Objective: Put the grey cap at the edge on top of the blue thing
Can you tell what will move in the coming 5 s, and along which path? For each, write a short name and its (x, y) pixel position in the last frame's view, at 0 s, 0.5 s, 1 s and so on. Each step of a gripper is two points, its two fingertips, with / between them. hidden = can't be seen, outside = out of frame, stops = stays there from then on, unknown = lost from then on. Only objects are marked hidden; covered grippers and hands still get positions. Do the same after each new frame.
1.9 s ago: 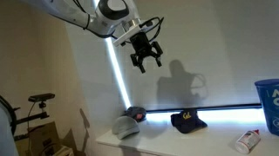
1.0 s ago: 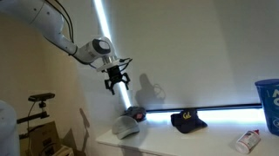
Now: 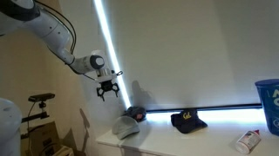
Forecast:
black two-finger gripper: (104, 101)/(117, 97) (106, 112)/(119, 112) (107, 108)/(119, 107) (114, 112)/(126, 109) (120, 117)/(132, 112) (121, 118)/(132, 113) (122, 120)/(133, 114) (116, 116)/(128, 113) (115, 118)/(127, 115) (115, 119)/(126, 116) (116, 123)/(126, 120)

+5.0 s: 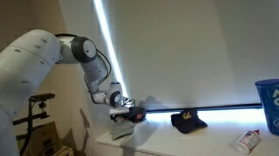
light grey cap: (122, 130) (124, 128) (131, 115) (141, 97) (157, 74) (186, 38) (213, 7) (219, 11) (185, 29) (180, 21) (194, 13)
black two-finger gripper: (116, 123)/(126, 120) (120, 118)/(124, 117) (127, 104)/(129, 104) (136, 87)/(138, 86) (149, 64)/(151, 64) (174, 30)/(177, 30) (196, 0)/(199, 0) (198, 0)/(201, 0) (172, 7)/(174, 5) (167, 0)/(169, 0) (181, 0)/(183, 0)

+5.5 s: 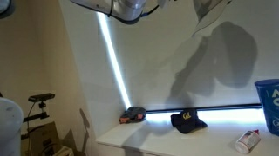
light grey cap: (210, 5) (219, 19) (237, 18) (259, 10) (247, 32) (247, 35) (248, 42) (251, 42) (251, 42) (252, 42) (258, 54)
black two-finger gripper: (197, 0)/(199, 0) (207, 3)/(209, 2) (224, 2)/(226, 1) (245, 0)/(246, 0) (238, 14)/(239, 12) (237, 17)/(238, 15) (238, 24)/(240, 22) (241, 24)/(242, 22) (242, 23)/(243, 21) (243, 23)/(244, 20) (253, 32)/(254, 30)

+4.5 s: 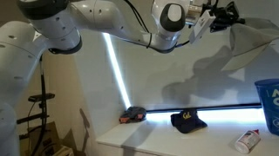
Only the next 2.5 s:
light grey cap: (252, 42) (258, 55) (264, 68) (267, 78) (265, 79) (264, 80)
black two-finger gripper: (243, 23)/(245, 20) (253, 33)/(255, 31) (264, 43)/(265, 41) (269, 51)/(271, 49) (267, 54)/(268, 52) (265, 56)/(266, 54)

